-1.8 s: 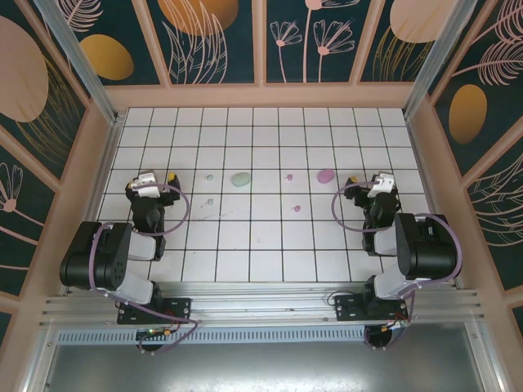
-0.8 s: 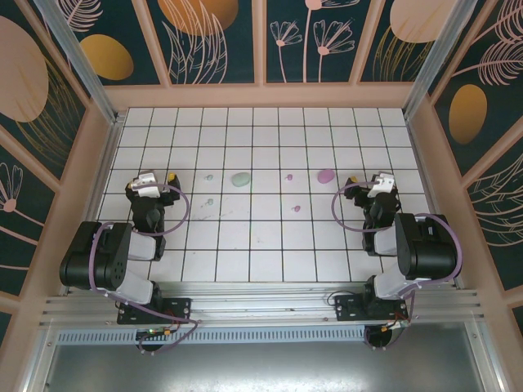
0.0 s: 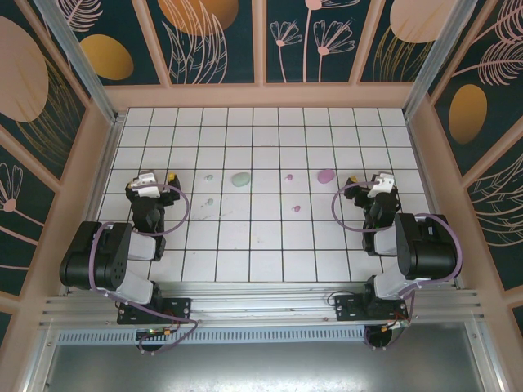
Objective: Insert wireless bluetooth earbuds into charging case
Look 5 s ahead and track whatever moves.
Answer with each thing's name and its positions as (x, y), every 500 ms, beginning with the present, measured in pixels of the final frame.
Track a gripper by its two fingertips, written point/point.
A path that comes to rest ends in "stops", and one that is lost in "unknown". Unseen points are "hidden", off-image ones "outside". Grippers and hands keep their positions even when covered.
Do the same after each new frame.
mint green charging case: (240, 179) (240, 179) (240, 179) (240, 179) (240, 179) (240, 178) (242, 176) (247, 175) (254, 174) (261, 173) (268, 167)
robot's left gripper: (139, 178)/(168, 173) (141, 167)/(171, 164) (200, 150)/(220, 160) (228, 165)/(242, 184) (235, 167)/(246, 184) (237, 175)/(244, 186) (239, 179)/(243, 186) (246, 163)/(251, 171) (251, 170)/(255, 178) (250, 172)/(255, 182) (242, 148)/(257, 165)
robot's right gripper: (354, 178)/(382, 181) (353, 170)/(381, 172) (322, 161)/(348, 160) (309, 169)/(333, 168) (305, 162)/(329, 161) (302, 161)/(325, 161) (299, 160)/(319, 165) (288, 164)/(301, 168) (258, 169)/(269, 172) (253, 172)/(256, 174) (275, 161)/(277, 164)

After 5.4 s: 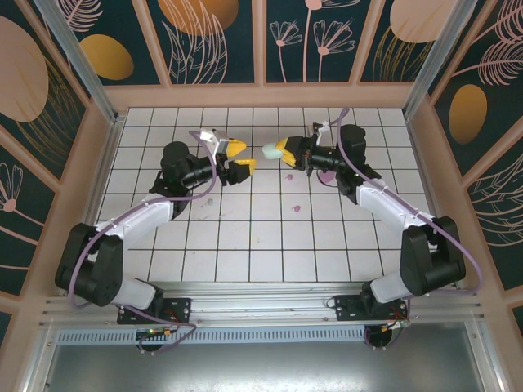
robot's left gripper: (246, 145)/(256, 160) (261, 148)/(266, 160) (265, 146)/(268, 155) (265, 145)/(268, 154) (267, 147)/(269, 154) (267, 150)/(269, 157) (269, 154)/(270, 161) stops
robot's right gripper: (277, 147)/(278, 151) (274, 145)/(274, 149) (271, 145)/(271, 149) (270, 144)/(270, 149) (269, 145)/(269, 149) (284, 135)/(286, 146) (285, 153)/(295, 142) (274, 170)/(284, 156) (272, 165)/(282, 152) stops

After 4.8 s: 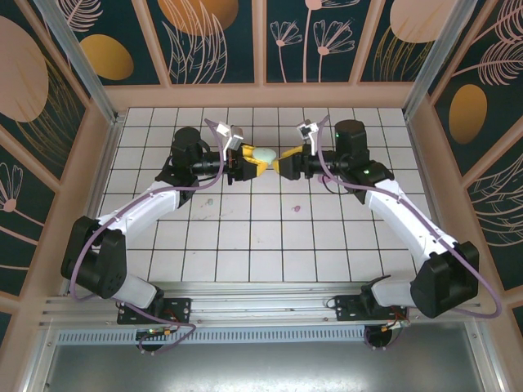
mint green charging case: (264, 156) (266, 155) (266, 152) (256, 149) (236, 153) (221, 161) (208, 167) stops
robot's left gripper: (266, 156)/(268, 163) (267, 160)/(269, 167) (268, 159)/(269, 166) (262, 152)/(265, 159) (233, 160)/(237, 165) (218, 173)/(223, 178) (209, 172)/(215, 177) stops
robot's right gripper: (273, 164)/(282, 155) (277, 151)/(285, 144) (275, 148)/(283, 146) (274, 147)/(282, 147) (274, 145)/(282, 147) (253, 168)/(262, 173) (222, 177)/(228, 180) (209, 194)/(214, 195) (210, 191)/(215, 192) (209, 177)/(215, 179) (207, 175)/(214, 178)

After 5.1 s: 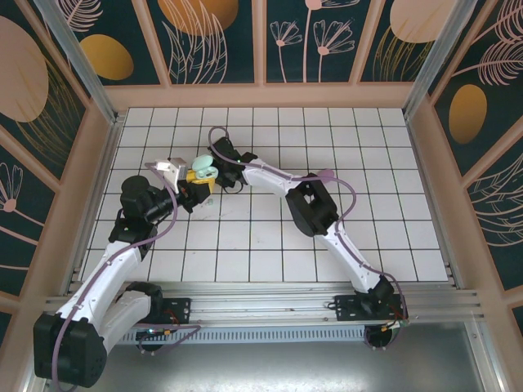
mint green charging case: (205, 167) (205, 167) (205, 167) (208, 167) (236, 171) (248, 174) (253, 172) (258, 171) (261, 171) stops
robot's left gripper: (205, 172)/(212, 177) (205, 172)/(212, 177) (205, 172)/(212, 177) (208, 171)/(214, 177) (236, 176)/(242, 182) (248, 177)/(253, 184) (251, 175)/(256, 182) (258, 173)/(263, 180) stops
robot's right gripper: (206, 176)/(213, 178) (207, 176)/(211, 178) (210, 177)/(213, 177) (254, 185)/(256, 185) (276, 180)/(278, 180) (291, 181)/(293, 182) (296, 179)/(296, 179) (277, 176)/(278, 176) (267, 175)/(268, 175) (261, 172)/(261, 172) (260, 175)/(261, 175)

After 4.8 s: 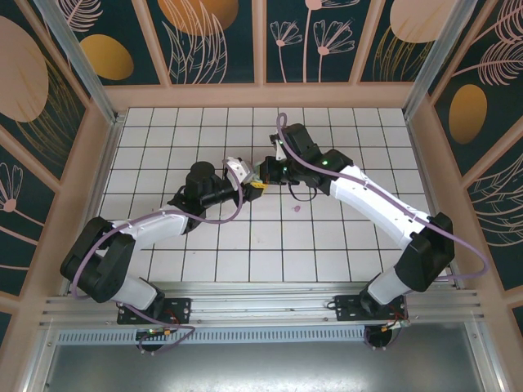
mint green charging case: (262, 172) (262, 173) hidden hidden (257, 177) (244, 177) (226, 177) (208, 177) (205, 180) stops
mint green earbud: hidden hidden hidden hidden (261, 182) (250, 182) (232, 181) (215, 181) (211, 183) stops
robot's left gripper: (262, 173)/(267, 181) (262, 174)/(267, 182) (261, 175)/(266, 182) (261, 174)/(266, 182) (257, 179)/(262, 186) (251, 183)/(256, 190) (228, 171)/(234, 177) (206, 180)/(214, 185) (204, 184)/(212, 188) stops
robot's right gripper: (260, 173)/(260, 173) (260, 176)/(261, 176) (256, 176)/(261, 176) (254, 177)/(261, 176) (265, 159)/(271, 160) (285, 166)/(291, 168) (275, 187)/(281, 189) (239, 201)/(244, 202) (214, 201)/(218, 201) (210, 202)/(215, 203) (206, 200)/(211, 200)

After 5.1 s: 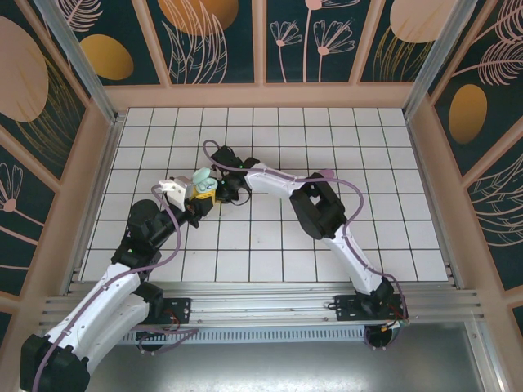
mint green charging case: (204, 180) (204, 180) (213, 182) (222, 183) (231, 185) (231, 185) (230, 185) (233, 184) (243, 182) (249, 181) (250, 181)
mint green earbud: (211, 185) (211, 185) (220, 186) (228, 187) (237, 189) (237, 189) (236, 189) (239, 188) (248, 187) (255, 186) (256, 186)
robot's left gripper: (204, 184)/(212, 189) (204, 184)/(212, 189) (204, 185)/(212, 190) (216, 186)/(223, 191) (231, 189)/(237, 194) (231, 189)/(237, 195) (230, 189)/(236, 194) (233, 188)/(239, 193) (243, 185)/(248, 192) (250, 184)/(255, 191) (251, 184)/(256, 191)
robot's right gripper: (205, 200)/(210, 200) (204, 201)/(209, 201) (206, 200)/(209, 200) (261, 200)/(263, 200) (277, 212)/(279, 211) (274, 213)/(278, 212) (274, 212)/(276, 211) (279, 197)/(280, 197) (281, 179)/(282, 179) (271, 171)/(271, 171) (261, 177)/(262, 177)

